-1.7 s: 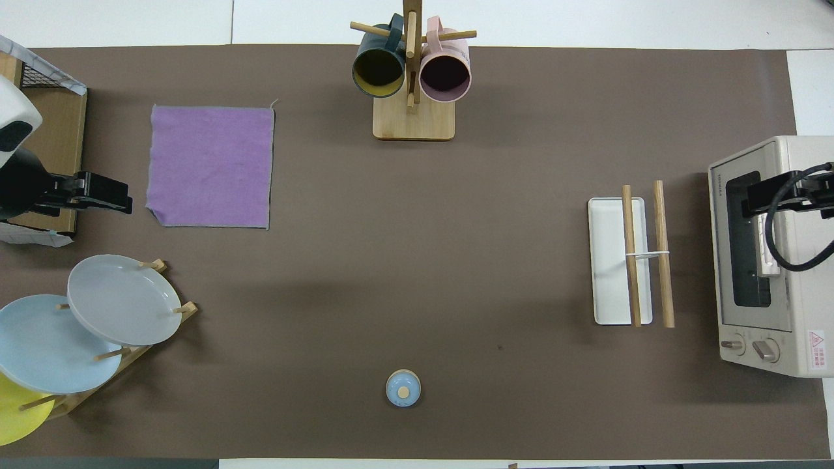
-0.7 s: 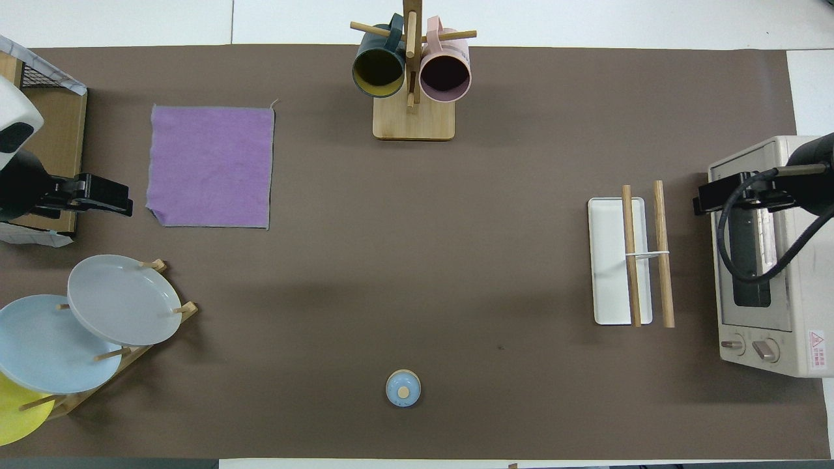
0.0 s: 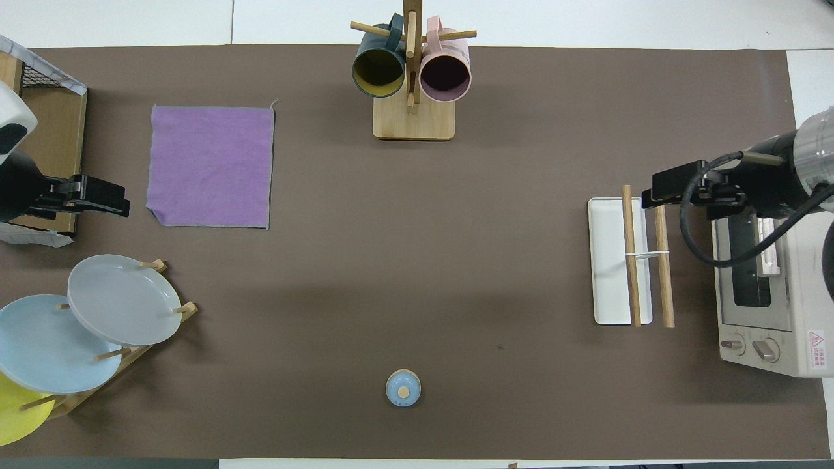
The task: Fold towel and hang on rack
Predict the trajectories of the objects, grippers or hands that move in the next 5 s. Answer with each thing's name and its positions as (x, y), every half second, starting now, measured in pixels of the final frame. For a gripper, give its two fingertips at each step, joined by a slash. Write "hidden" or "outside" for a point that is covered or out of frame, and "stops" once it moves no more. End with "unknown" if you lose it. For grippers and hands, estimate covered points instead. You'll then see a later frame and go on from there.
purple and grey towel: (211, 167) (211, 167) (211, 167) (211, 167) (211, 167) (212, 166) (218, 167) (255, 180) stops
robot's left gripper: (121, 212)/(52, 215) (139, 203)/(84, 212) (157, 197)/(119, 211) (155, 198)/(129, 209) (152, 205)/(146, 208) (152, 204)/(151, 204) (237, 192)/(236, 192) (274, 214)/(272, 214) (267, 202)/(234, 206) (256, 206)/(217, 213) (248, 208)/(235, 211)
robot's right gripper: (654, 224)/(598, 200) (569, 246)/(523, 207) (485, 259)/(450, 212) (455, 269)/(419, 224) (446, 276)/(412, 230) (415, 271)/(387, 221) (411, 269)/(380, 224) stops

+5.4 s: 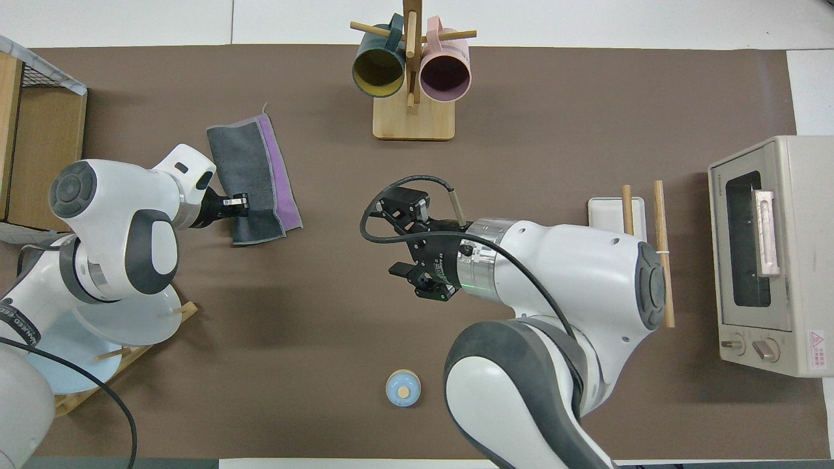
purple and grey towel: (254, 180) (245, 176) (230, 205) (257, 219) (262, 224) (265, 226) (267, 227) (267, 227) (280, 227) (351, 231) (473, 239)
robot's left gripper: (242, 208)/(241, 208) (227, 188)/(225, 189) (220, 190)/(219, 191) (243, 195)/(243, 198) (250, 198)/(250, 200) (252, 199)/(253, 202) (253, 199)/(254, 202) (253, 199)/(254, 202) (249, 184)/(255, 211) (246, 165)/(231, 228) (192, 184)/(139, 212)
robot's right gripper: (390, 265)/(369, 211) (378, 260)/(366, 201) (358, 266)/(349, 205) (298, 292)/(298, 225) (280, 263)/(279, 198) (286, 234)/(285, 168) (287, 234)/(286, 172) (270, 204)/(270, 187) (269, 198)/(269, 197) (345, 203)/(344, 202) (500, 213)/(499, 212)

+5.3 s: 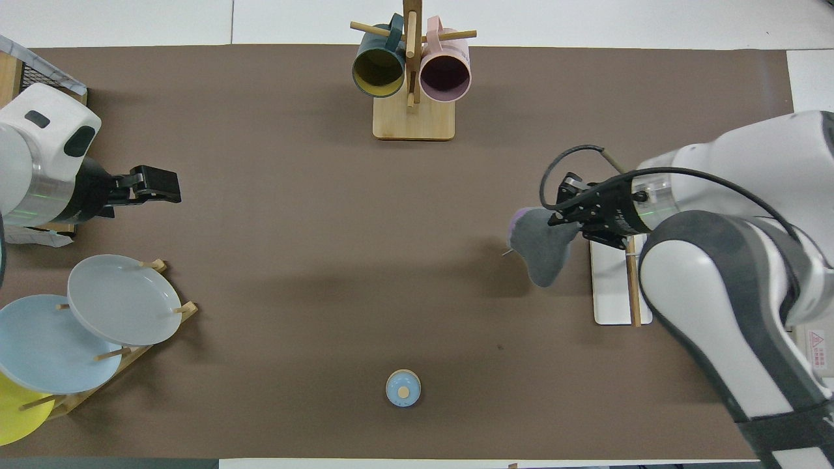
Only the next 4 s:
purple and grey towel: (542, 244) (608, 249) (651, 251) (644, 250) (636, 251) stops
robot's left gripper: (158, 194)/(92, 205) (146, 205)/(77, 209) (146, 211)/(75, 214) (151, 211)/(83, 216) (149, 211)/(81, 216) stops
robot's right gripper: (584, 225)/(583, 224) (668, 243)/(667, 242) (711, 244)/(710, 244) (721, 246)/(708, 244) (769, 234)/(712, 231) (818, 227)/(746, 227) (809, 215)/(735, 219) (810, 216)/(737, 219) (822, 214)/(747, 218)

